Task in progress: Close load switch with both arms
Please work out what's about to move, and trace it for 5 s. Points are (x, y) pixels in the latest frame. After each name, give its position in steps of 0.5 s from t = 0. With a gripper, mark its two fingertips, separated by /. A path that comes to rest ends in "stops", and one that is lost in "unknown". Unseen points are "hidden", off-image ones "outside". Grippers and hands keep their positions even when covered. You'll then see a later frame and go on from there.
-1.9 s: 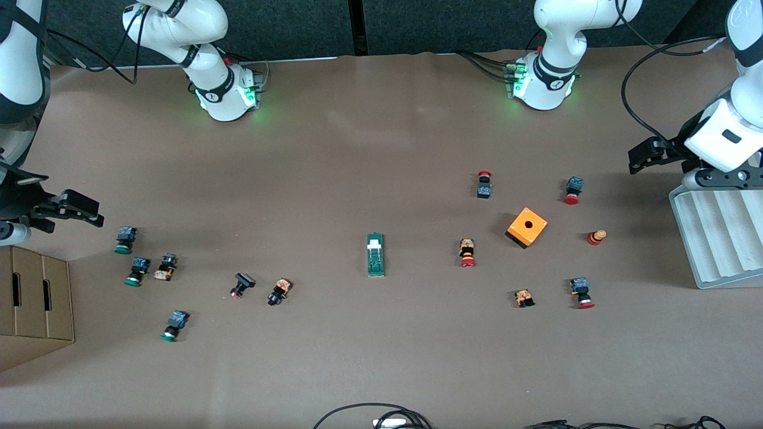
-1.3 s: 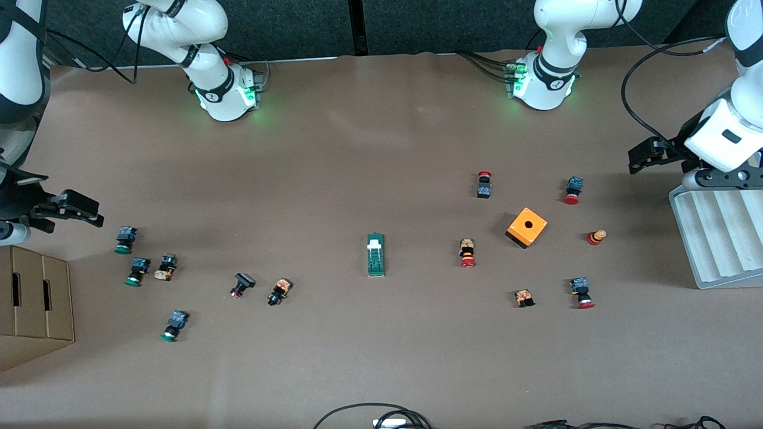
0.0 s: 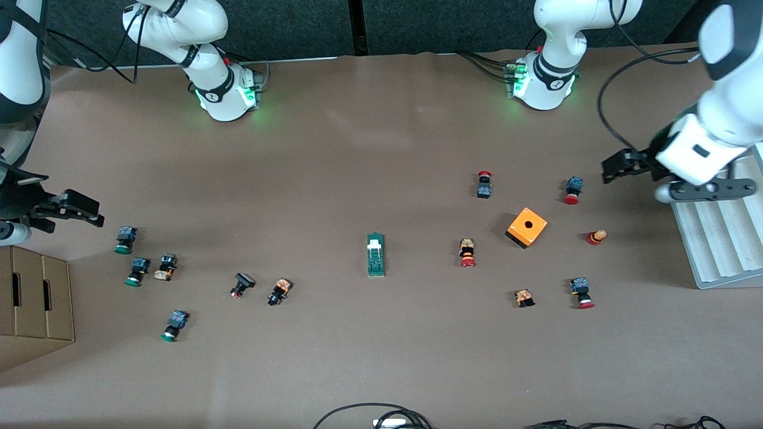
robot's left gripper: (603, 180)/(649, 178) (545, 179)/(590, 172) (500, 189)/(541, 179) (461, 226)/(499, 213) (406, 218)/(443, 204) (382, 215)/(418, 203) (366, 220)/(399, 210) (360, 230)/(392, 226) (355, 232)/(386, 230) (361, 238)/(391, 235) (363, 238)/(392, 237)

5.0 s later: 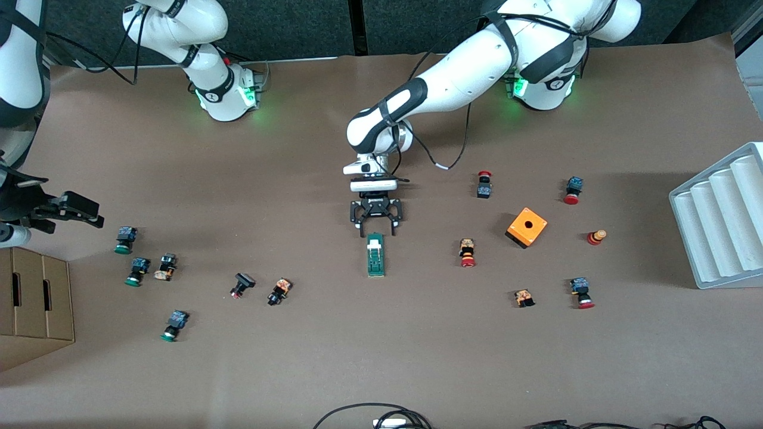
robot's right gripper: (57, 230)/(101, 225) (87, 239)/(127, 233) (156, 243)/(193, 247) (249, 241)/(280, 258) (336, 240)/(355, 266) (357, 245)/(370, 273) (368, 247)/(380, 272) (377, 238)/(387, 262) (371, 236)/(379, 260) stops

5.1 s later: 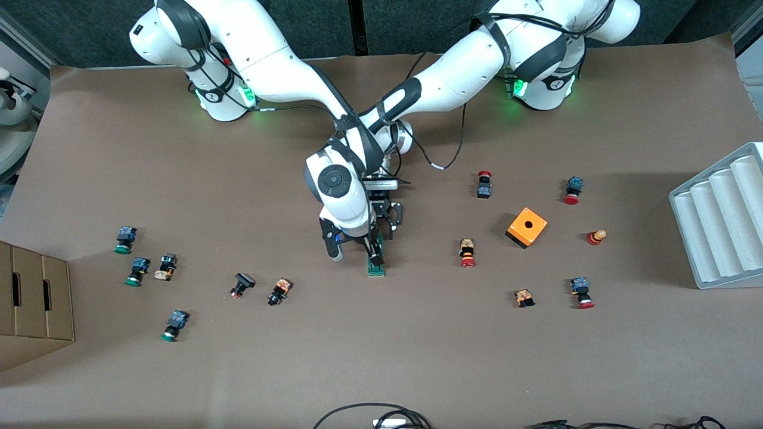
robot's right gripper: (371, 238)/(380, 261) (372, 241)/(380, 263) (373, 242)/(380, 261) (374, 242)/(380, 260) (374, 242)/(379, 260) (375, 246)/(379, 260) (376, 249)/(379, 260) (377, 251)/(379, 259) stops

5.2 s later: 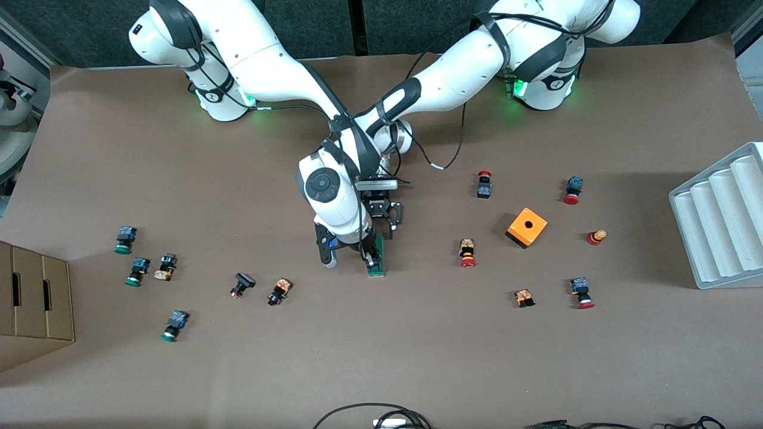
white lever of green load switch: (374, 257) (375, 262) (375, 267) stops
robot's left gripper: (366, 242)/(390, 241) (366, 242)/(390, 241) (366, 241)/(390, 241) (366, 241)/(390, 241) (366, 241)/(390, 241) (366, 241)/(390, 241) (366, 241)/(390, 240) (364, 241)/(391, 239) (358, 237)/(387, 232) (359, 227)/(388, 221) (360, 215)/(389, 213)
robot's right gripper: (376, 256)/(377, 260) (376, 257)/(377, 261) (376, 259)/(377, 264) (369, 275)/(370, 283) (369, 276)/(371, 283) (370, 277)/(371, 284) (360, 276)/(365, 296) (291, 255)/(313, 282) (200, 224)/(236, 234) (132, 216)/(172, 215) (105, 213)/(147, 210)

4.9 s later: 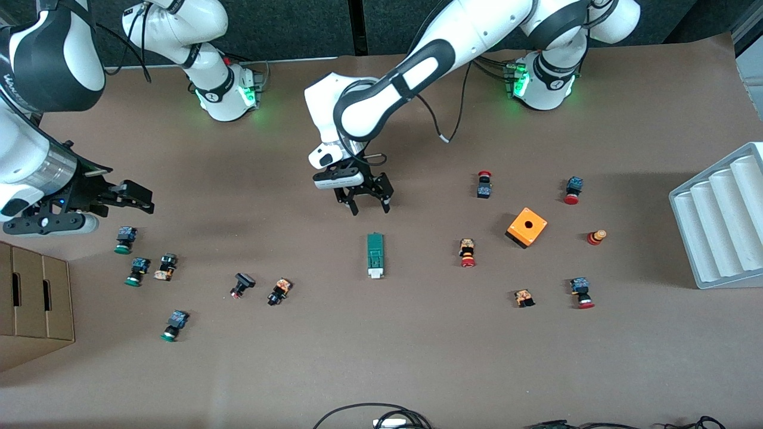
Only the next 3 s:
robot's left gripper: (358, 216)/(387, 213) (374, 213)/(406, 217) (429, 209)/(470, 217) (506, 208)/(553, 214) (561, 218)/(609, 224) (584, 194)/(632, 197) (583, 193)/(629, 196)
robot's right gripper: (109, 213)/(151, 210) (85, 215)/(128, 213) (77, 216)/(120, 215) stops

